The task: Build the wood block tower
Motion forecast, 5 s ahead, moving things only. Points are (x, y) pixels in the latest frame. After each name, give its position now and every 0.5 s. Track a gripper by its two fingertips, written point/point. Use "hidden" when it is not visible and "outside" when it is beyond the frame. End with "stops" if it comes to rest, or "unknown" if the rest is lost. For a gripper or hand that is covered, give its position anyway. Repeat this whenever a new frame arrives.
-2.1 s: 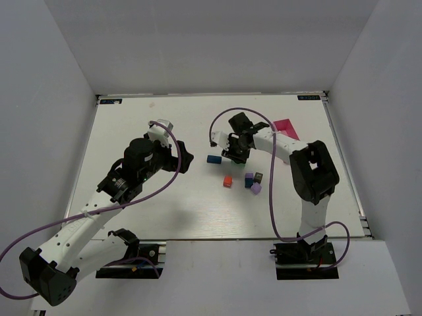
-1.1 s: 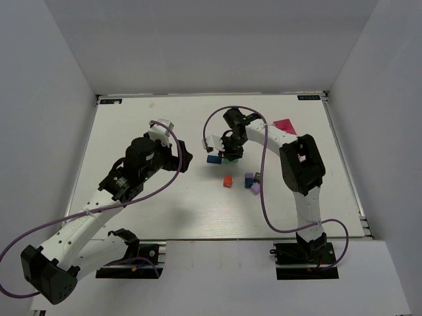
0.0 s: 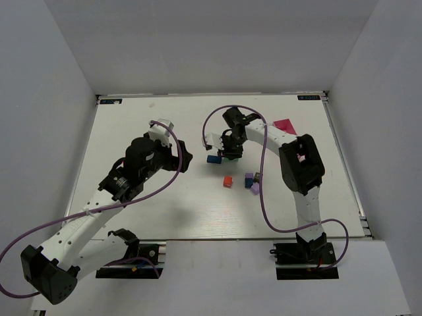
robot's right gripper: (230, 159)/(229, 152) (231, 164)/(229, 149) (229, 159)/(228, 141) (213, 160)/(213, 145) (212, 165)/(212, 150) (212, 164)/(212, 149) (212, 163)/(212, 151) (213, 162)/(212, 152) stops

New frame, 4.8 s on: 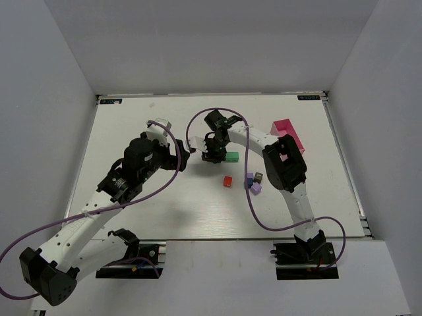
dark teal cube: (249, 182) (249, 182) (249, 182) (249, 182) (249, 182) (249, 182) (249, 182) (249, 182) (249, 182) (248, 180) (234, 167)
robot's left gripper: (167, 147)/(188, 153) (167, 147)/(188, 153) (167, 147)/(188, 153) (167, 147)/(188, 153) (166, 147)/(188, 152) (176, 158)/(191, 161) stops
robot's right gripper: (215, 163)/(213, 154) (215, 162)/(214, 154) (216, 163)/(214, 153) (216, 167)/(213, 150) (225, 142)/(230, 124) (246, 173)/(249, 162) (246, 181)/(246, 169) (246, 183)/(246, 168) (247, 186)/(245, 174) (247, 183)/(246, 177) (230, 153)/(230, 145)

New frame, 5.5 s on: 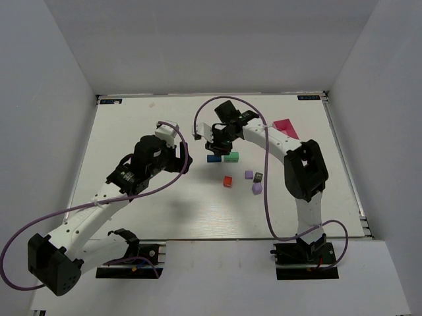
robot's right gripper: (216, 155)/(216, 148) (215, 155)/(215, 149) (216, 156)/(216, 150) (216, 157)/(216, 150) (216, 156)/(216, 150) (216, 157)/(216, 151) (216, 160)/(216, 148) (217, 164)/(217, 147) (218, 157)/(219, 138) (229, 166)/(231, 151) (235, 190)/(234, 176)

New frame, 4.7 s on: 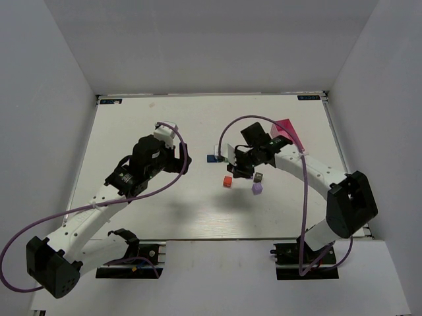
red cube: (228, 181) (228, 181) (228, 181) (228, 182) (226, 167) (227, 149) (228, 152) stops
robot's right gripper: (234, 177)/(233, 171) (232, 188)/(231, 173) (229, 190)/(230, 175) (227, 186)/(227, 179) (226, 169)/(226, 162) (228, 153)/(227, 146) (229, 156)/(228, 149) stops

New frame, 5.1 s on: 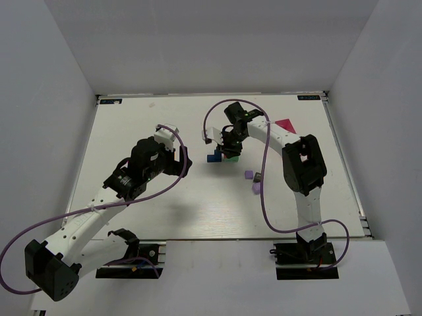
robot's right gripper: (228, 157)/(227, 151) (228, 158)/(227, 147) (228, 159)/(227, 146) (228, 157)/(227, 147) (229, 159)/(228, 144) (233, 161)/(232, 144) (248, 161)/(251, 141) (252, 156)/(253, 154) (251, 171)/(251, 159) (249, 175)/(248, 161) (249, 178)/(248, 164)

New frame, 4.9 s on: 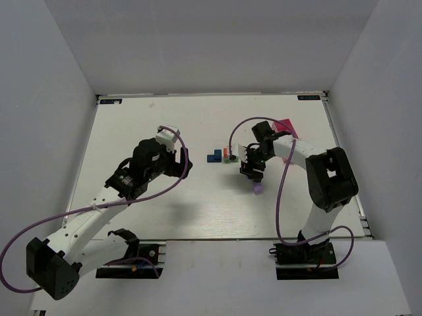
purple cube: (249, 174) (249, 174) (245, 162) (216, 139) (214, 144) (215, 146) (216, 146) (218, 148) stops
robot's right gripper: (249, 178)/(248, 164) (249, 178)/(248, 168) (246, 168)/(245, 161) (214, 140)/(215, 133) (214, 148)/(214, 141) (216, 151)/(216, 144) (217, 150)/(217, 144) (218, 152)/(218, 146) stops

